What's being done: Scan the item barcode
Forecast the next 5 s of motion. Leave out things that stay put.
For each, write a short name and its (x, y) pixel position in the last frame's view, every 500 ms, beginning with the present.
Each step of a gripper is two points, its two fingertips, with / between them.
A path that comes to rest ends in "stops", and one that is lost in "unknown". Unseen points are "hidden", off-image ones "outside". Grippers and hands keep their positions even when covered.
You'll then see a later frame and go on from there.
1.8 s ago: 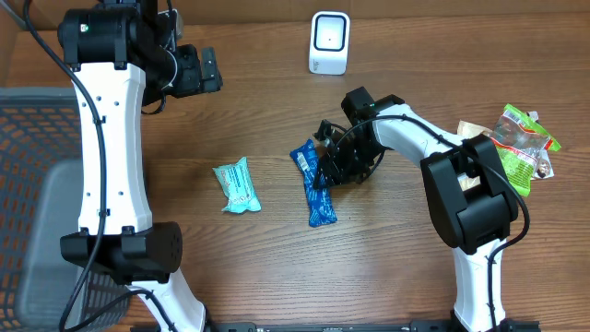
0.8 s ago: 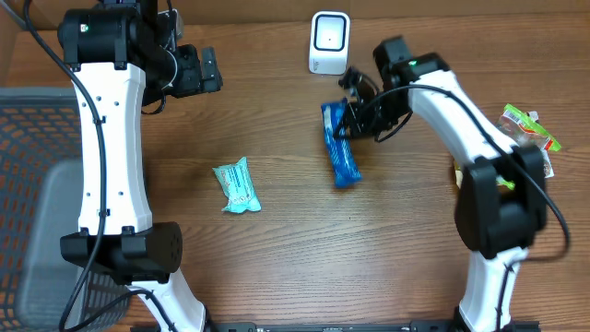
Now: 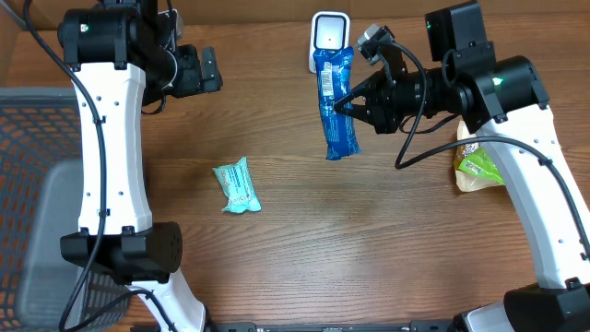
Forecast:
blue snack packet: (336, 103) (340, 86) (369, 38) (370, 26) (361, 32) (358, 34) (355, 36) (346, 55) (331, 106) (346, 139) (438, 127)
robot's right gripper: (338, 107)/(338, 107) (341, 85)/(341, 85) (375, 25)/(375, 24) (369, 21)/(369, 21) (363, 32)/(363, 32) (355, 32)/(355, 32) (355, 32)/(355, 32) (351, 48)/(351, 48) (338, 94)/(338, 94) (344, 131)/(344, 131) (458, 126)/(458, 126)

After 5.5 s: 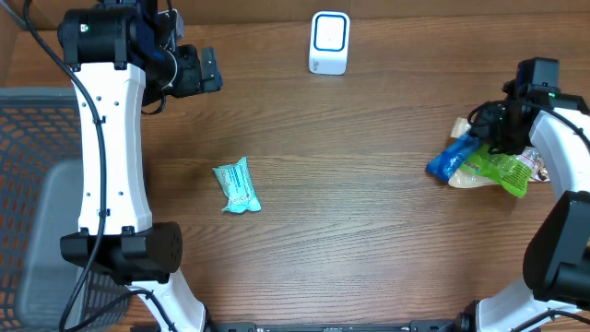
teal packet: (237, 186) (237, 186) (237, 186) (237, 186) (246, 184) (306, 162) (334, 153) stops
robot's right gripper: (468, 129)/(490, 140) (410, 90)/(432, 104) (286, 133)/(314, 132) (224, 176)/(253, 166) (237, 193)/(252, 188) (299, 165)/(315, 167) (332, 150)/(352, 151) (328, 149)/(351, 141) (314, 146)/(336, 136) (318, 156)/(337, 146) (324, 159)/(342, 149)

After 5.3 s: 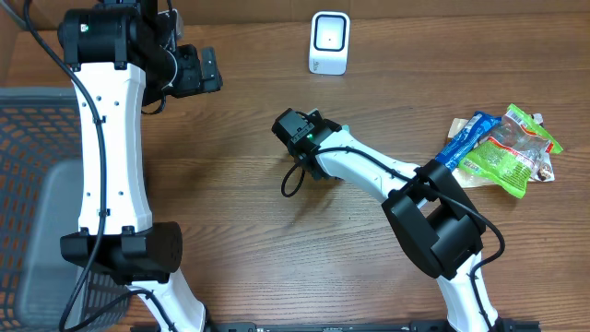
teal packet: (334, 152) (333, 158) (316, 149) (317, 150) (324, 153) (324, 154) (325, 154) (327, 155) (326, 140) (324, 127) (324, 128)
robot's right gripper: (335, 158)/(343, 153) (334, 162)/(337, 160) (307, 147)/(309, 147) (317, 158)/(321, 160) (346, 140)/(369, 150) (318, 150)/(348, 147) (302, 166)/(305, 164) (315, 179)/(320, 176) (354, 128)/(361, 125) (331, 115)/(332, 115) (325, 116)/(325, 116)

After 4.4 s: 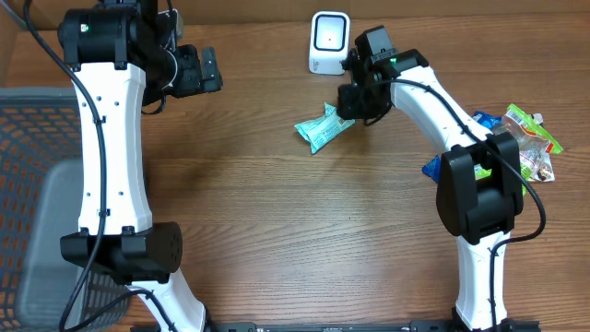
teal packet: (324, 127) (324, 128) (323, 139) (325, 149) (330, 154) (331, 159) (319, 166) stops
robot's right gripper: (335, 114)/(342, 113) (325, 115)/(325, 115) (323, 124)/(323, 124) (330, 141)/(338, 139) (356, 135)/(370, 136) (357, 151)/(367, 151) (325, 148)/(343, 144) (334, 159)/(362, 154) (315, 173)/(336, 160) (321, 177)/(339, 167) (330, 166)/(346, 160)

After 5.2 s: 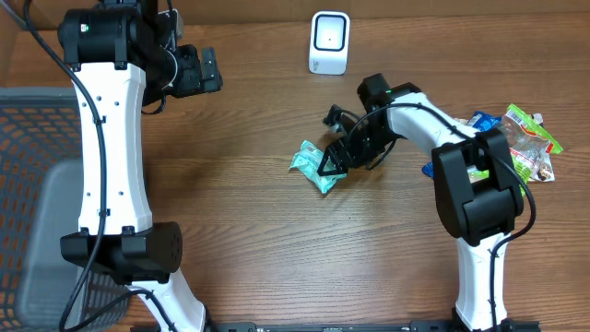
teal packet: (317, 167) (316, 166) (318, 141) (315, 105) (319, 90) (326, 81) (338, 98) (354, 125) (364, 127) stops
robot's right gripper: (321, 174)/(335, 168) (327, 175)/(329, 175) (329, 153)/(329, 153) (338, 106)/(338, 106) (331, 97)/(331, 97) (349, 78)/(349, 78) (365, 107)/(365, 107) (361, 131)/(370, 130) (361, 123)/(388, 124) (382, 113)/(399, 124) (374, 121)/(383, 130)

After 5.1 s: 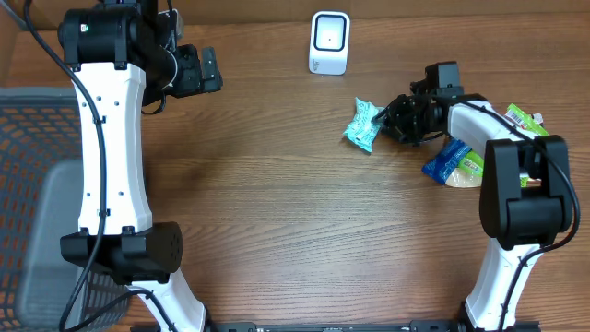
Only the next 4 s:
teal packet: (366, 125) (365, 127) (388, 136) (378, 139) (378, 146) (379, 148) (381, 150) (367, 138) (335, 114)
robot's right gripper: (373, 122)/(380, 129) (377, 128)/(377, 128) (395, 128)/(396, 128) (366, 144)/(379, 139) (359, 141)/(382, 135) (363, 145)/(379, 140) (372, 151)/(387, 145) (382, 148)/(383, 148) (317, 76)/(318, 76)

